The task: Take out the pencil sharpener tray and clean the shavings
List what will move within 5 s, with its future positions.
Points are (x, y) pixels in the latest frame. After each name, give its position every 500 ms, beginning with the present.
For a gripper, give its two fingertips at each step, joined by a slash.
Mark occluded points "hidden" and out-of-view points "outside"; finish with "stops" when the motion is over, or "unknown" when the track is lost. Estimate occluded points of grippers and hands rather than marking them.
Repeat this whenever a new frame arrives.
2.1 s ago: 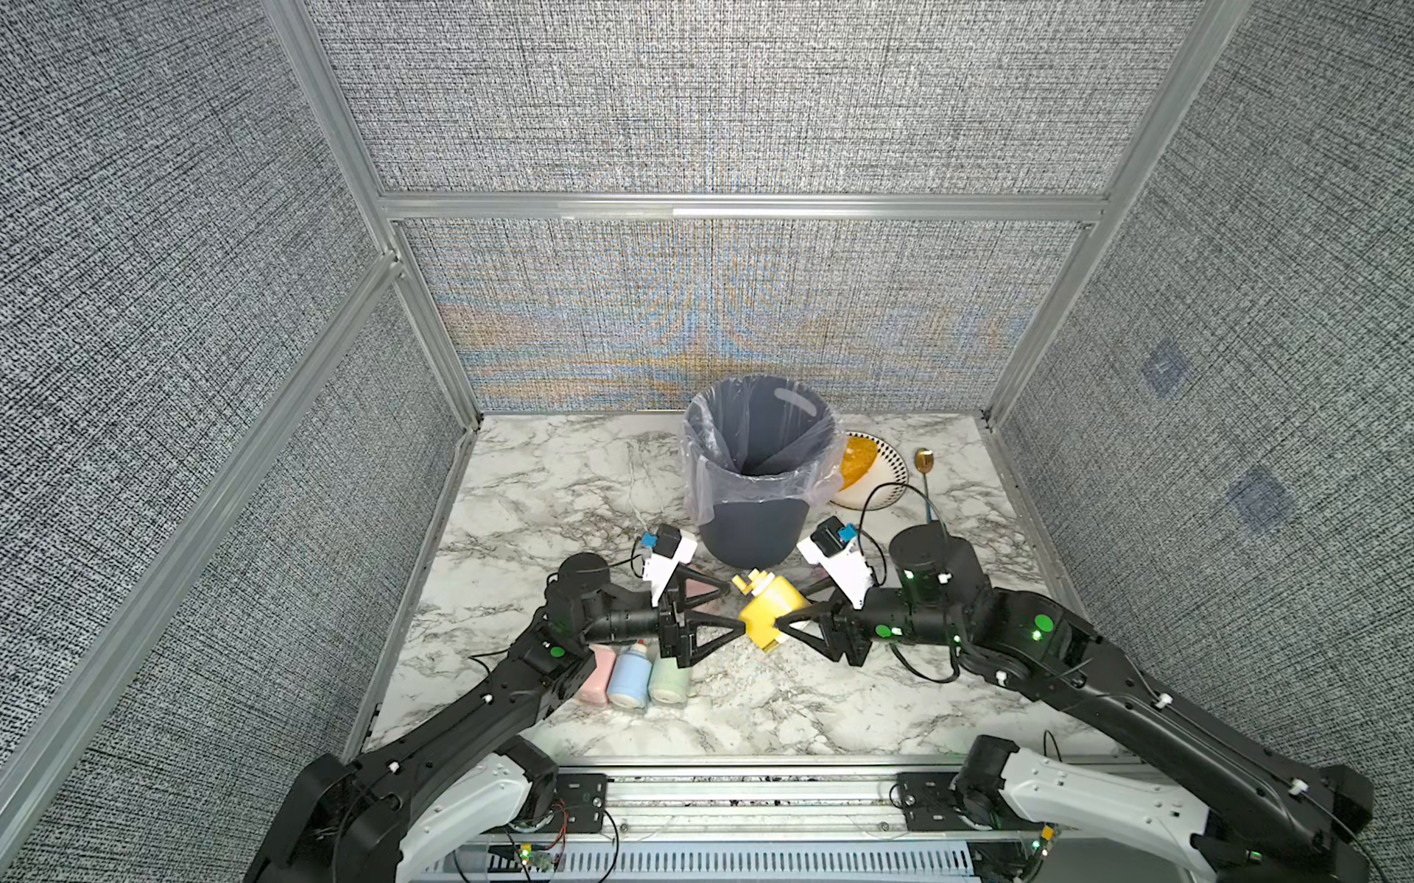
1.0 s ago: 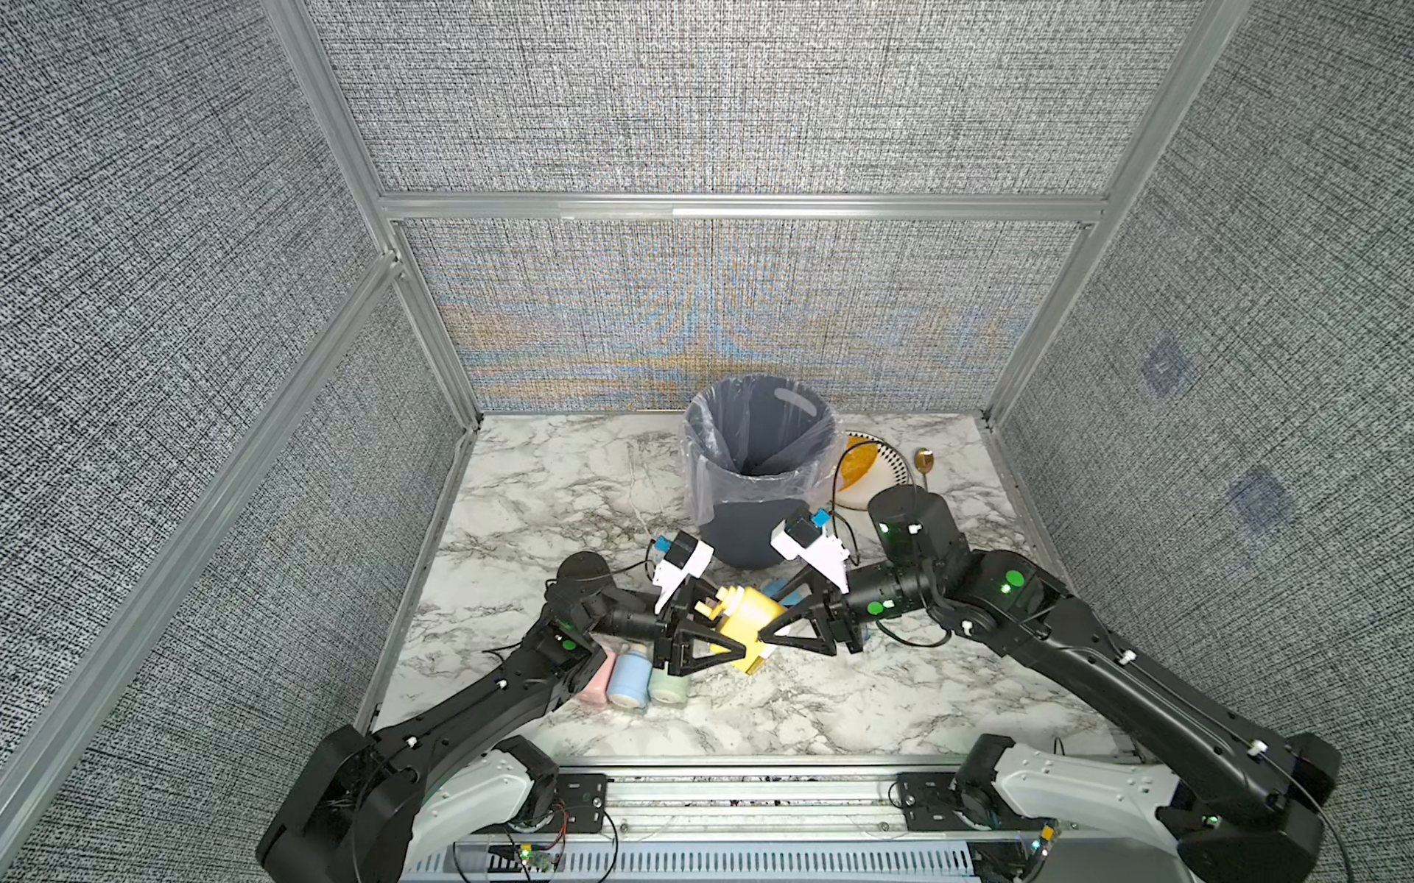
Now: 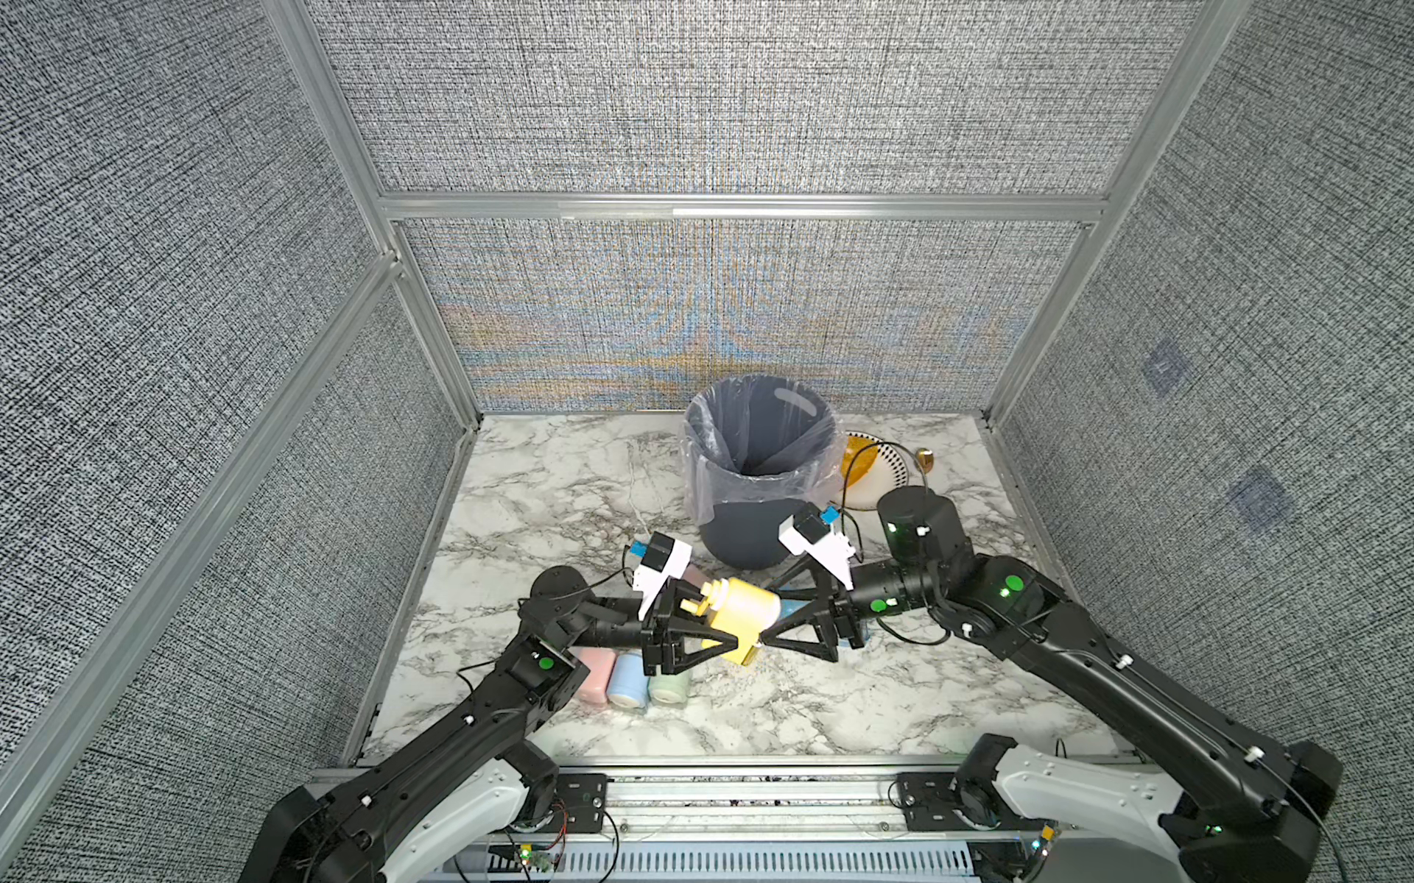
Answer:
yellow pencil sharpener: (736, 616) (722, 590) (708, 564) (704, 554) (702, 550) (706, 560) (708, 569) (707, 574) stops
left gripper: (738, 640)/(720, 603) (730, 613)/(710, 583) (722, 586)/(700, 563) (719, 576)/(697, 554) (717, 572)/(695, 550) (720, 583)/(698, 560) (721, 593)/(698, 568) stops
right gripper: (760, 638)/(769, 589) (769, 630)/(779, 585) (778, 622)/(789, 581) (770, 630)/(773, 587) (755, 639)/(750, 593) (747, 626)/(745, 580) (744, 616)/(746, 574) stops

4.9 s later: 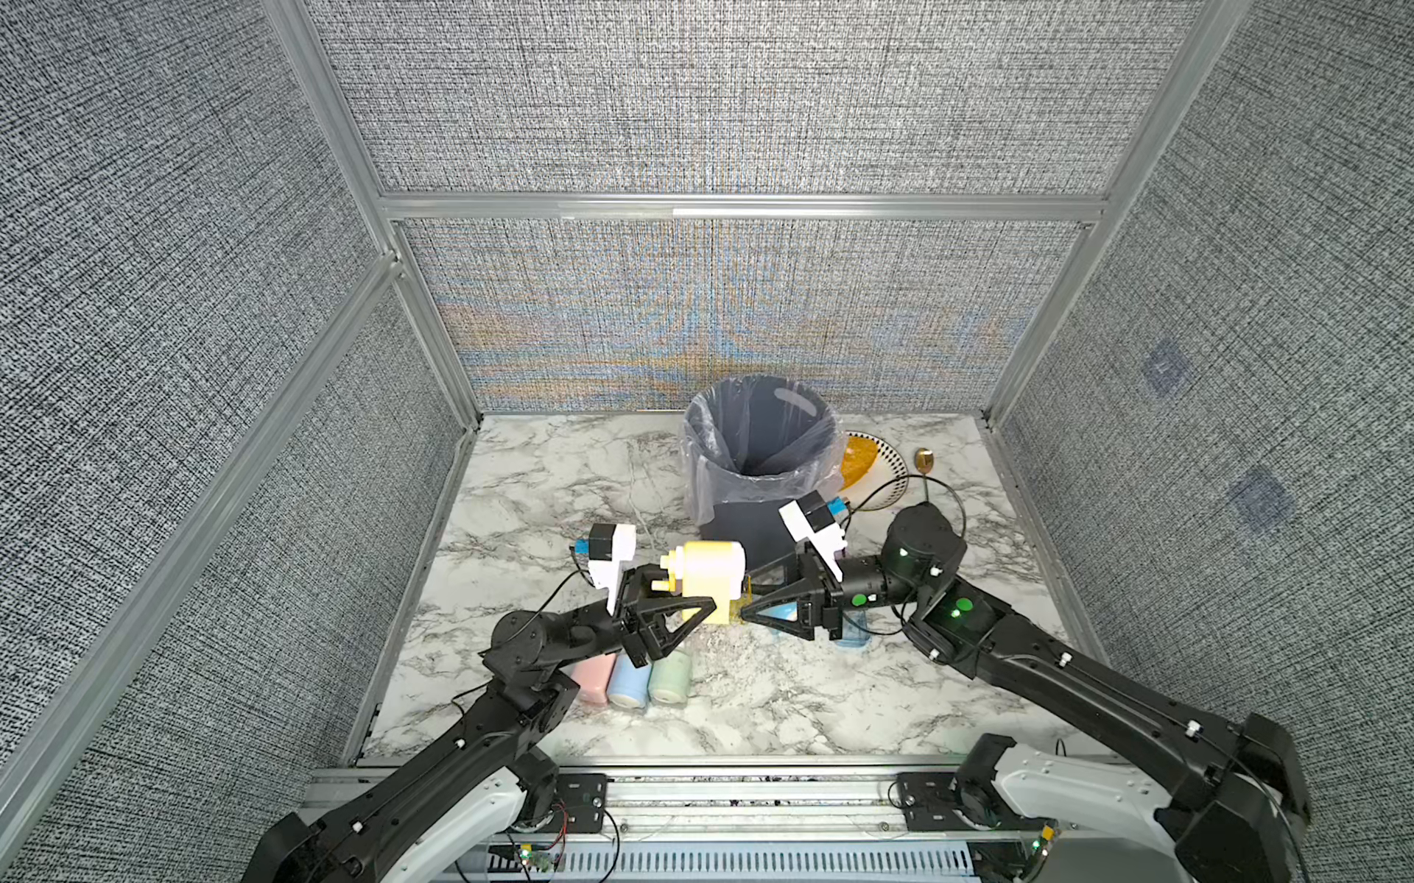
translucent yellow shavings tray: (722, 600) (725, 600) (727, 598) (737, 596) (746, 594) (756, 592) (769, 578) (764, 521) (749, 461) (743, 438) (748, 425)
left gripper: (716, 603)/(694, 578) (714, 603)/(692, 576) (714, 600)/(694, 576) (712, 602)/(691, 577) (711, 603)/(688, 578) (709, 605)/(685, 578) (703, 611)/(679, 584) (699, 620)/(676, 595) stops
right gripper: (740, 614)/(745, 583) (738, 625)/(745, 574) (731, 618)/(742, 581) (739, 614)/(750, 578) (748, 611)/(759, 576) (756, 607)/(767, 574) (771, 595)/(780, 562) (760, 540)/(776, 509) (740, 479)/(764, 453) (736, 450)/(757, 431) (751, 436)/(757, 413)

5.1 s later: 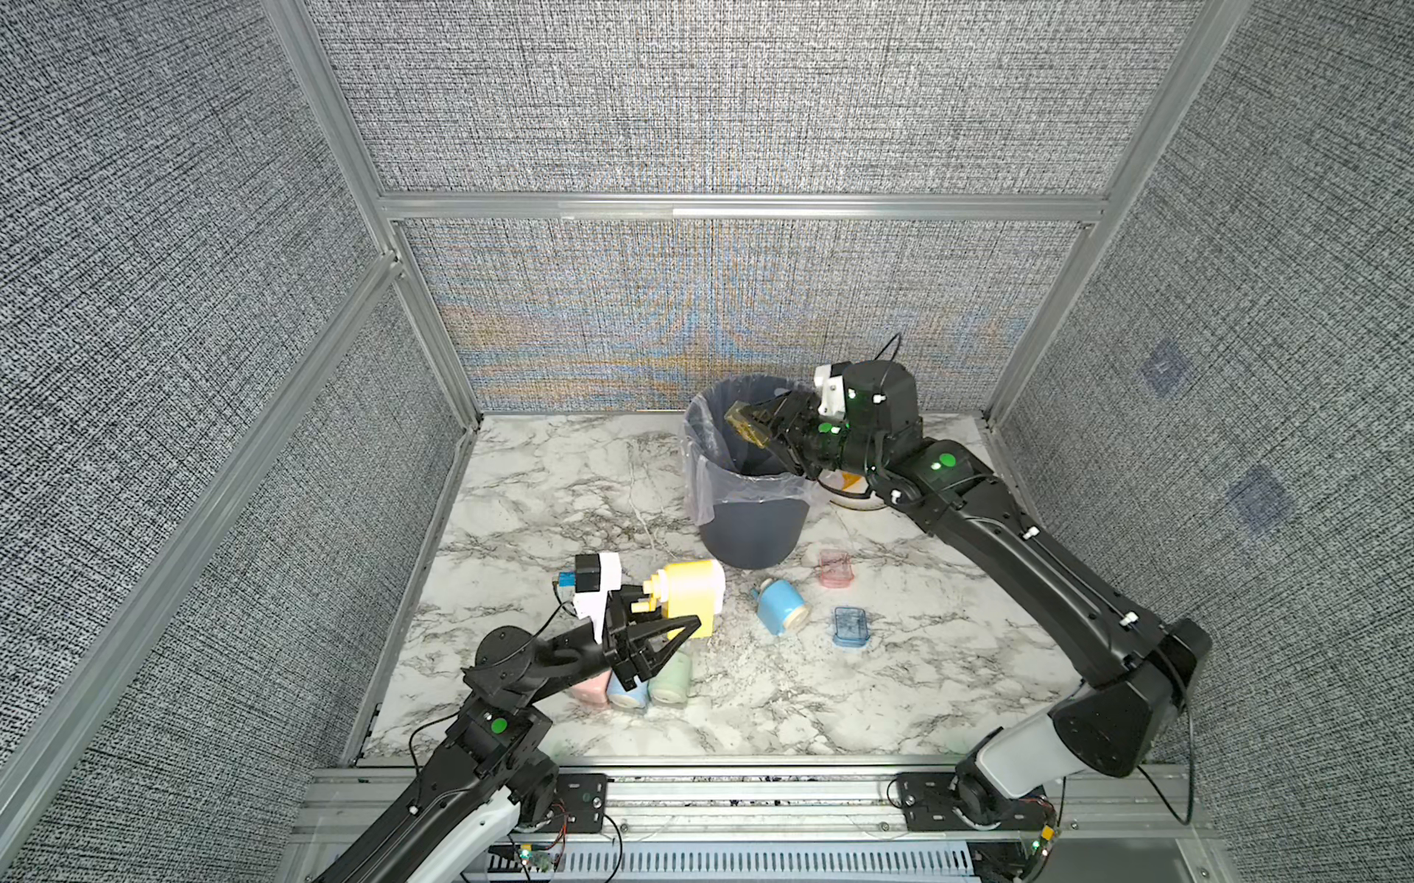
yellow pencil sharpener: (687, 596) (687, 600) (687, 598) (689, 596) (687, 596) (687, 596) (687, 595) (688, 592) (692, 586) (694, 572) (690, 545)
translucent yellow shavings tray: (749, 424) (749, 441) (740, 424) (758, 430) (764, 437) (770, 419) (768, 418) (767, 422) (768, 433) (773, 431) (792, 414)
left gripper: (698, 620)/(676, 596) (698, 623)/(676, 598) (700, 620)/(676, 598) (703, 618)/(678, 596) (700, 618)/(676, 596) (698, 618)/(676, 596) (698, 617)/(676, 595) (700, 614)/(677, 592) (705, 609)/(681, 586) (708, 593)/(683, 572) (703, 565)/(679, 545)
right gripper: (753, 435)/(758, 411) (753, 446)/(760, 426) (749, 415)/(749, 444) (767, 415)/(764, 450) (773, 422)/(769, 457) (779, 399)/(773, 439) (777, 397)/(772, 438) (776, 401)/(771, 442) (777, 415)/(771, 453) (779, 414)/(778, 450) (788, 398)/(798, 430)

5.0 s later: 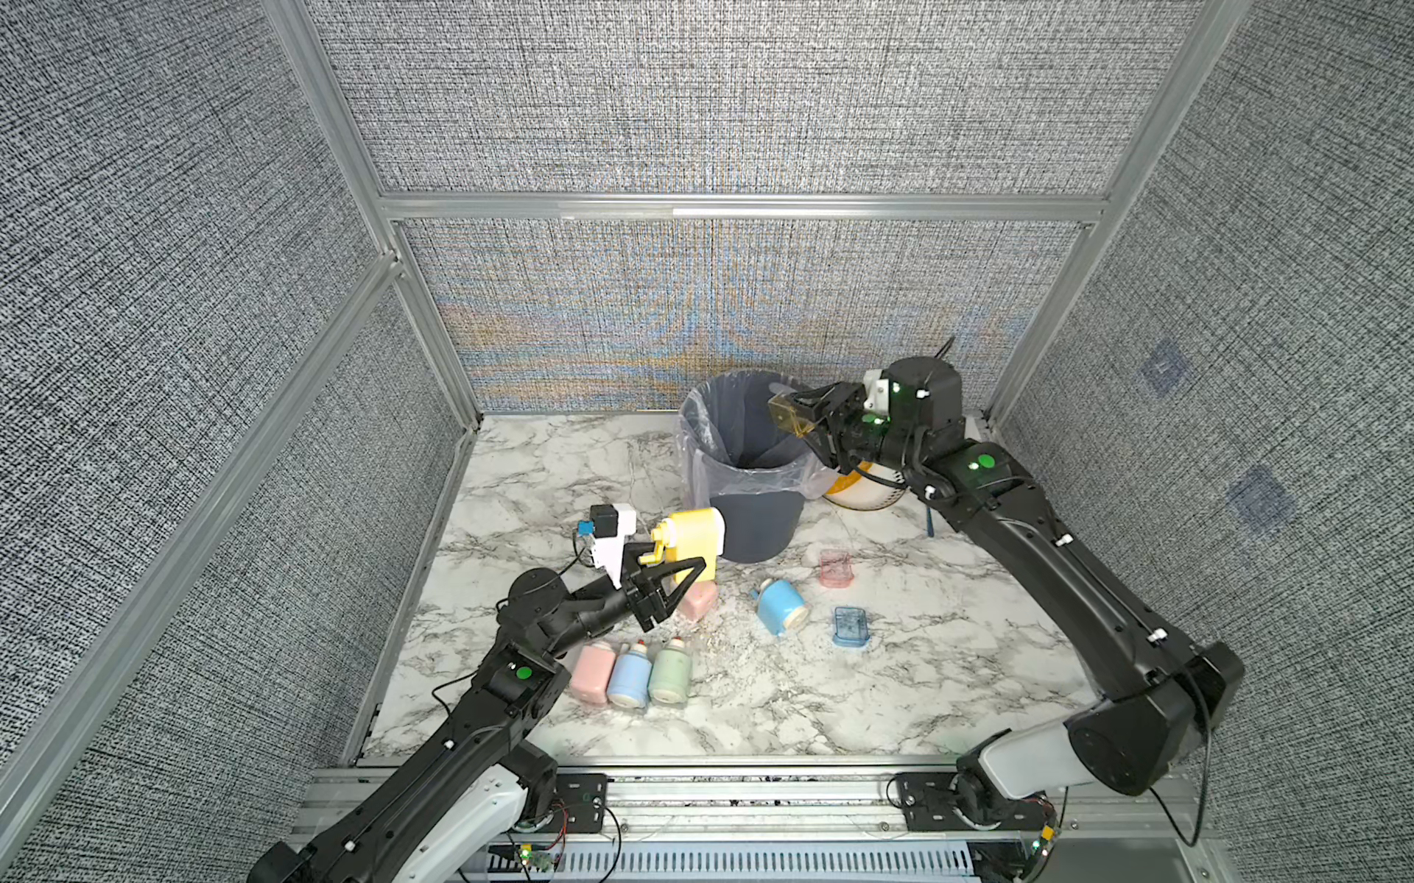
yellow pencil sharpener: (689, 543) (674, 514) (673, 522) (671, 530) (670, 542) stops
translucent yellow shavings tray: (793, 413) (802, 430) (780, 484) (758, 533) (739, 558) (726, 575) (726, 576) (726, 576) (722, 575) (716, 574) (705, 573)
left gripper: (703, 563)/(678, 543) (689, 534)/(665, 514) (687, 543)/(663, 522) (685, 552)/(660, 530) (683, 564)/(659, 542) (682, 574)/(658, 551) stops
right gripper: (789, 397)/(800, 428) (800, 419)/(793, 437) (778, 487)/(783, 481) (757, 546)/(772, 521) (739, 573)/(755, 545) (728, 590)/(743, 559) (728, 592)/(741, 561) (728, 591)/(741, 560) (724, 589)/(736, 559) (717, 587)/(729, 558) (705, 586)/(718, 558)

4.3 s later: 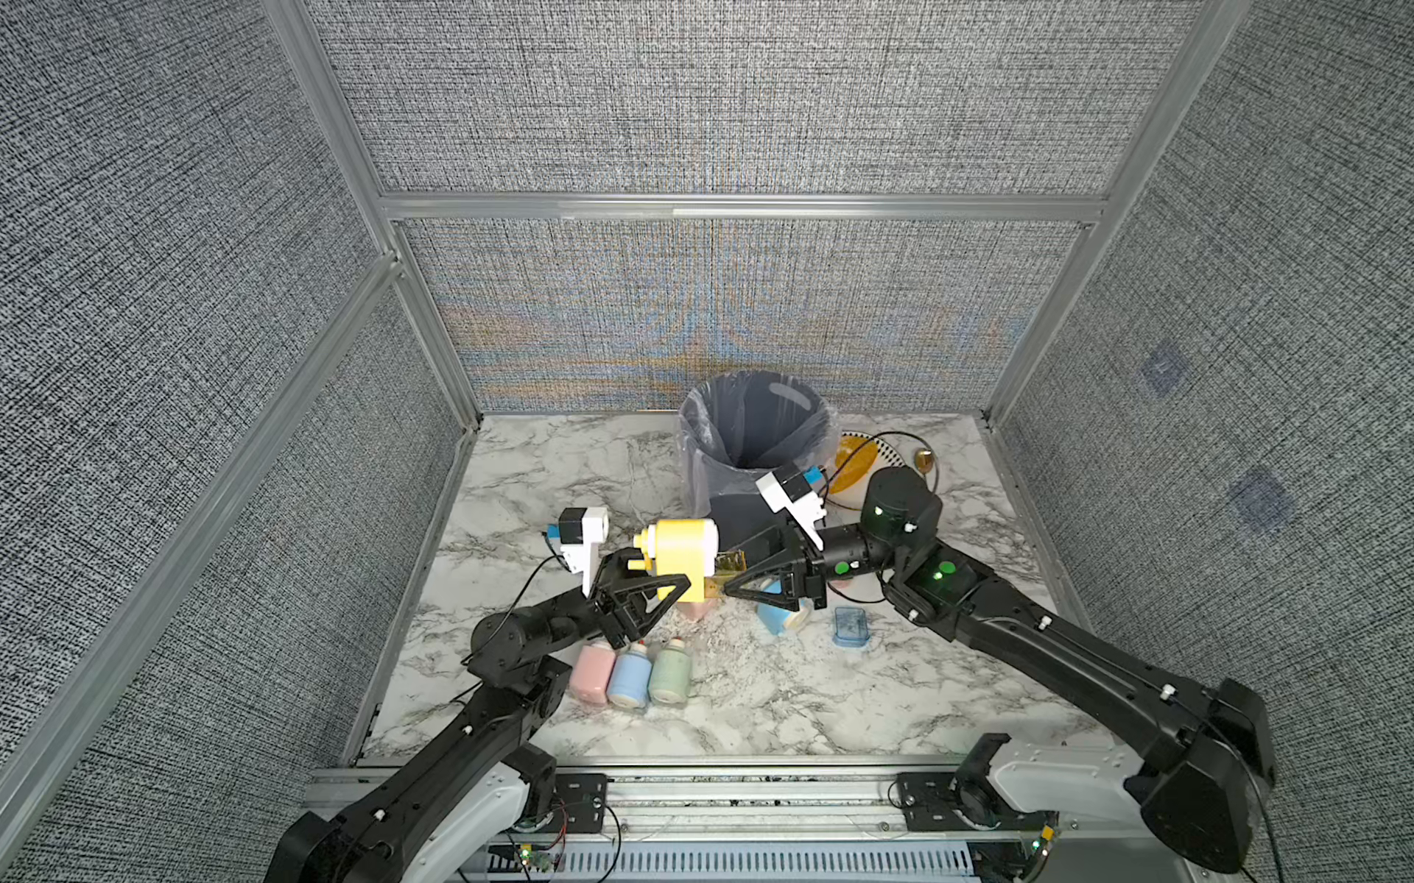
translucent yellow shavings tray: (720, 574) (709, 573) (698, 572) (687, 572) (682, 570) (678, 568) (678, 575) (682, 589) (684, 596) (683, 594) (698, 589)
right gripper: (722, 587)/(734, 558) (710, 586)/(723, 558) (697, 586)/(711, 558) (685, 585)/(700, 558) (689, 582)/(699, 556) (692, 579)/(699, 553) (704, 577)/(704, 549) (716, 585)/(712, 551) (712, 604)/(709, 564) (696, 608)/(698, 572) (708, 596)/(717, 572)

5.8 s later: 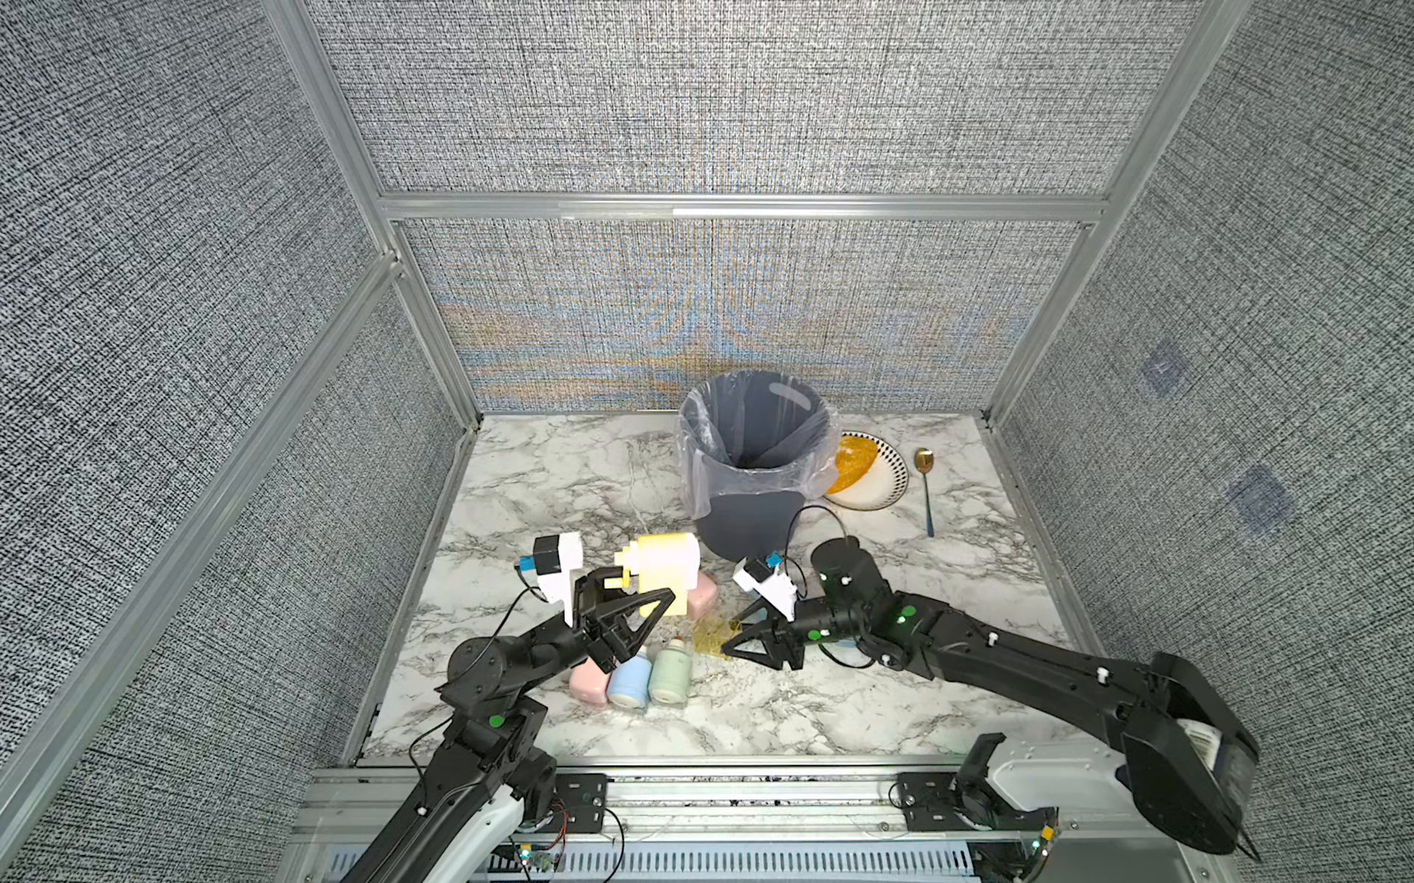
yellow pencil sharpener: (661, 570) (672, 567) (681, 564) (699, 571) (720, 585) (727, 597) (729, 601) (727, 603) (698, 572) (623, 556) (623, 552)
left gripper: (674, 592)/(650, 570) (683, 585)/(661, 565) (692, 581)/(670, 563) (709, 590)/(687, 570) (728, 606)/(707, 580) (734, 619)/(715, 588) (737, 625)/(717, 589) (731, 625)/(711, 587) (672, 596)/(630, 585) (627, 594)/(581, 594) (623, 596)/(577, 596)
right gripper: (722, 647)/(734, 623) (731, 660)/(746, 634) (732, 662)/(752, 634) (739, 636)/(759, 600) (752, 600)/(763, 558) (751, 604)/(748, 567) (739, 600)/(744, 574) (731, 598)/(740, 574) (694, 567)/(709, 547) (616, 558)/(636, 541) (614, 558)/(632, 541)

